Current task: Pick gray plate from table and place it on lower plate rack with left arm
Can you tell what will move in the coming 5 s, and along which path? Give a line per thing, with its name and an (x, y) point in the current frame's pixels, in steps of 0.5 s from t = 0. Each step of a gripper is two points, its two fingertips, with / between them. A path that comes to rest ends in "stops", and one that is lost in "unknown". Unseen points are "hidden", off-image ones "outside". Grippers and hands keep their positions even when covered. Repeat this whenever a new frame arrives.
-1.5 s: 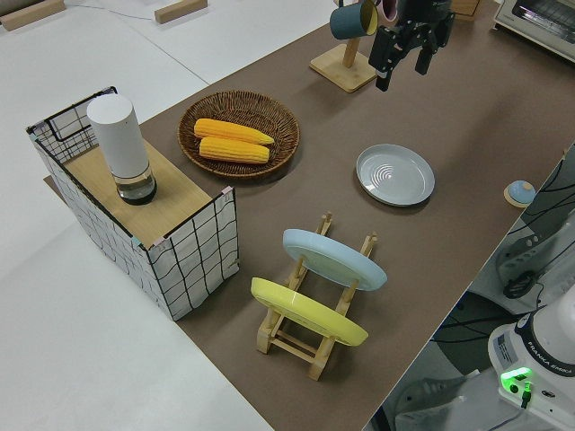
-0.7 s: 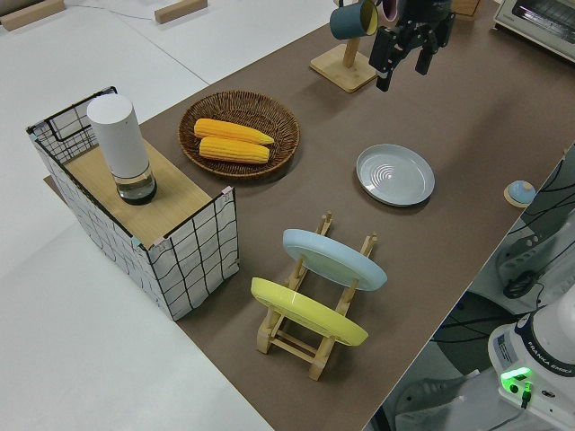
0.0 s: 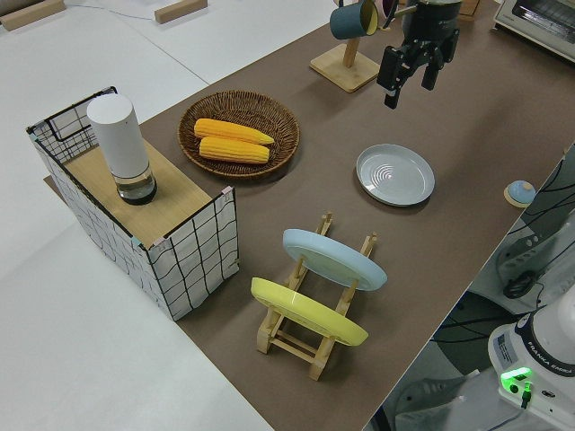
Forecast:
gray plate: (395, 175) (395, 175) (395, 175) (395, 175) (395, 175) (395, 175) (397, 174) (400, 174) (402, 173) (403, 171) (407, 162)
robot's left gripper: (425, 90)/(391, 107) (421, 117)/(391, 136) (413, 141)/(385, 160) (406, 158)/(379, 177) (398, 173)/(372, 192) (394, 181)/(369, 200) (391, 182)/(368, 199) (381, 193)/(376, 197) (379, 192)/(377, 193) (379, 188)/(378, 189) (381, 174)/(380, 175)

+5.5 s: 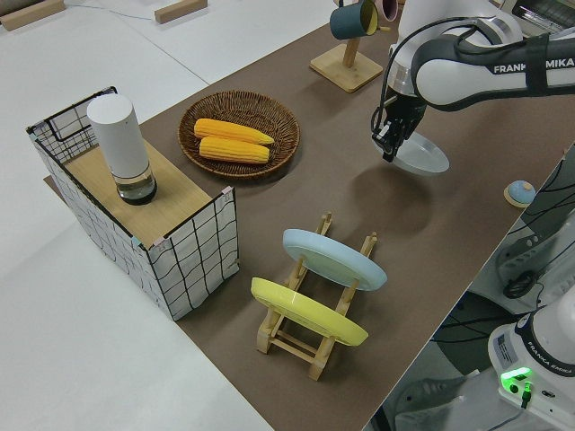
gray plate: (411, 151) (423, 115) (417, 114) (405, 123) (394, 131) (386, 129) (376, 136) (361, 157) (353, 173) (351, 184) (352, 192)
robot's left gripper: (389, 158)/(388, 159) (399, 121)/(398, 122) (409, 104)/(408, 105) (401, 114)/(400, 114) (387, 130)/(387, 131) (392, 125)/(392, 126) (391, 128)/(391, 128) (378, 152)/(378, 152) (374, 169)/(375, 169) (375, 180)/(376, 180) (375, 192)/(376, 192)

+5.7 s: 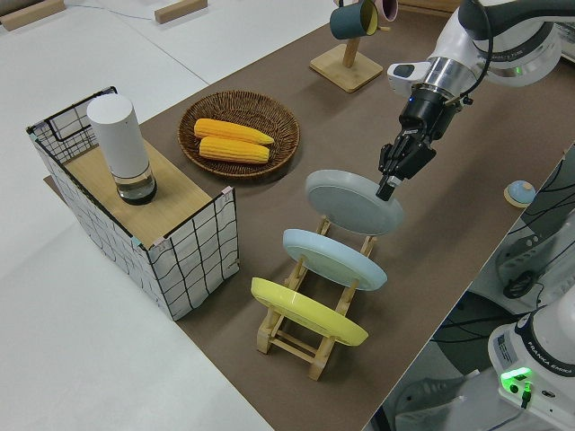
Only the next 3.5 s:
gray plate: (354, 202) (355, 210) (356, 217) stops
robot's left gripper: (379, 200)/(380, 200) (383, 211)/(384, 211) (379, 214)/(383, 215) (374, 206)/(394, 209) (374, 173)/(388, 178) (390, 129)/(399, 141) (408, 88)/(397, 99) (427, 69)/(405, 83)

